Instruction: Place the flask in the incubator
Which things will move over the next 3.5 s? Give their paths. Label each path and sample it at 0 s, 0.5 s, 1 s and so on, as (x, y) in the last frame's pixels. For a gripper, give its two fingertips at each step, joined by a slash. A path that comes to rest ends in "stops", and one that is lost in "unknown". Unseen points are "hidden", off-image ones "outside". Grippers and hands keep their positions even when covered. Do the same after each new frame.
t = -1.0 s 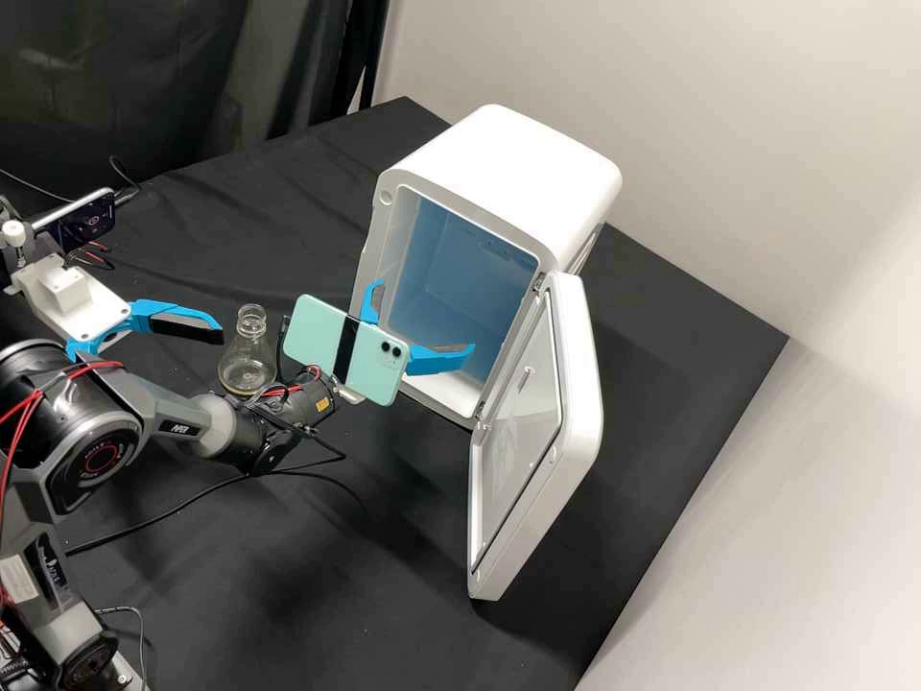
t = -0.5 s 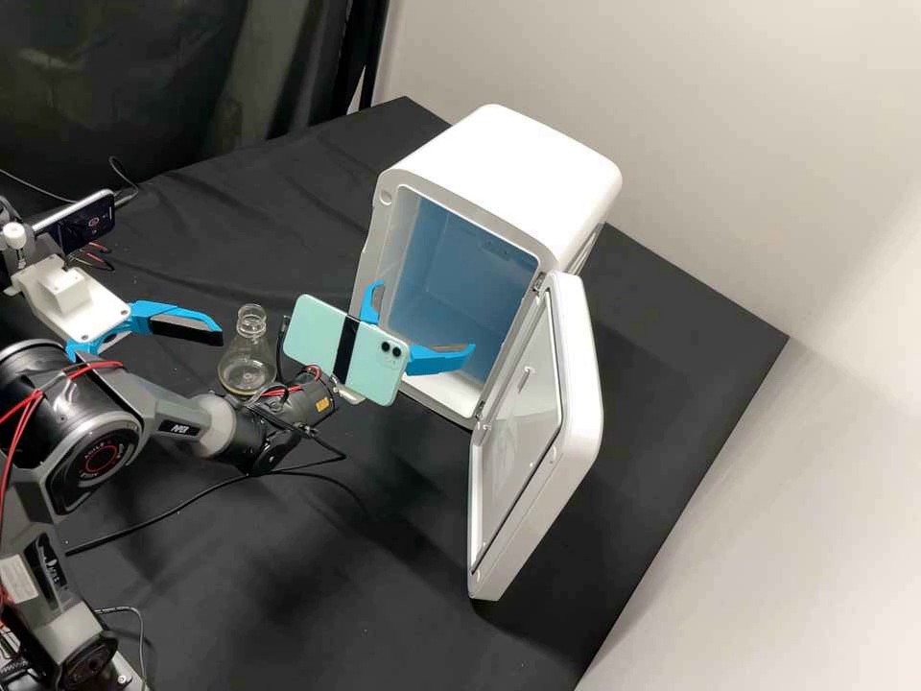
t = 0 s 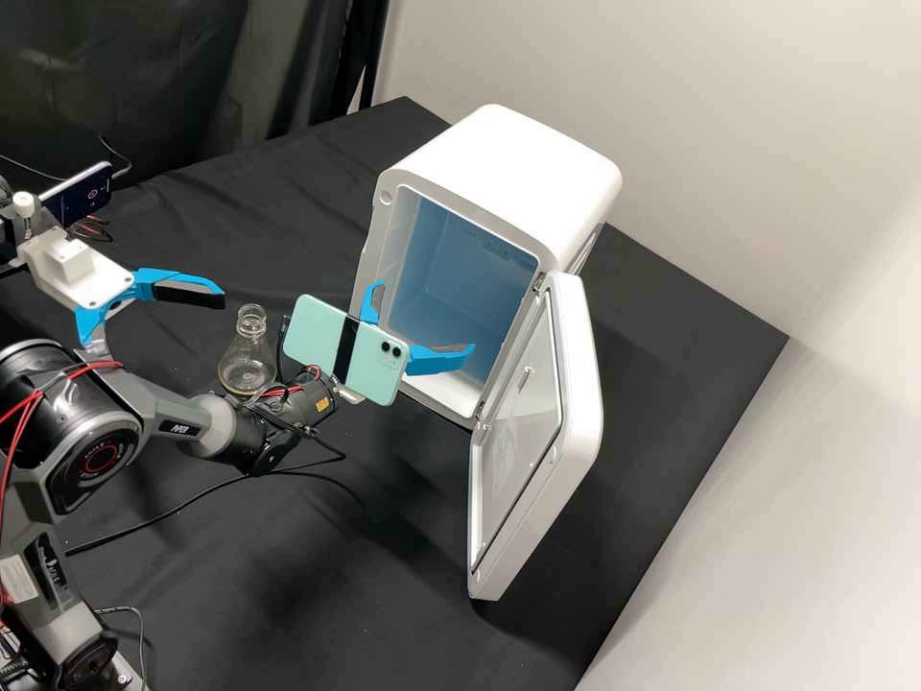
robot's left gripper: (116, 369)/(213, 294) (113, 347)/(205, 277) (103, 326)/(182, 260) (150, 312)/(193, 240) (129, 348)/(189, 280) (130, 338)/(184, 269) (134, 327)/(180, 260) (115, 330)/(169, 263)

